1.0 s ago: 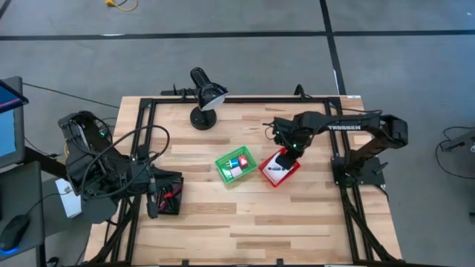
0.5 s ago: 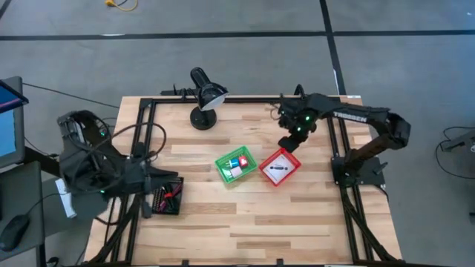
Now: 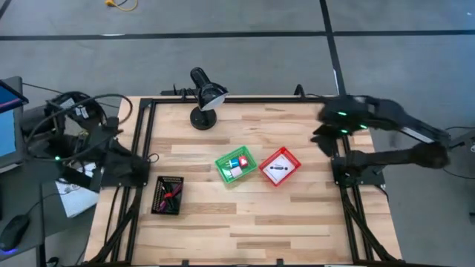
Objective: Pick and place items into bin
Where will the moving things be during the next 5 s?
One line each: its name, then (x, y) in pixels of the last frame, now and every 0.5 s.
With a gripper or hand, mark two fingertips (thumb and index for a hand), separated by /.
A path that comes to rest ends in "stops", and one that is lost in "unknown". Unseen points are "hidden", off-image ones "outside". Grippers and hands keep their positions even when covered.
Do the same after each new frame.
robot's left gripper: (142, 162)/(142, 162) (167, 193)/(167, 193) (182, 171)/(182, 171) (175, 169)/(175, 169) (190, 140)/(190, 140) (171, 142)/(171, 142) (175, 150)/(175, 150) (180, 152)/(180, 152) (184, 156)/(184, 156) stops
robot's right gripper: (309, 140)/(311, 135) (328, 172)/(322, 165) (332, 176)/(325, 169) (321, 176)/(316, 169) (317, 177)/(312, 170) (313, 178)/(308, 171) (310, 178)/(306, 171) (309, 176)/(304, 170) (297, 157)/(296, 152) stops

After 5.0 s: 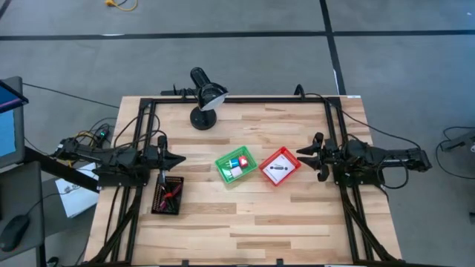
human hand: outside outside outside outside outside outside outside outside outside (1, 245)/(18, 228) (11, 221)/(26, 219)

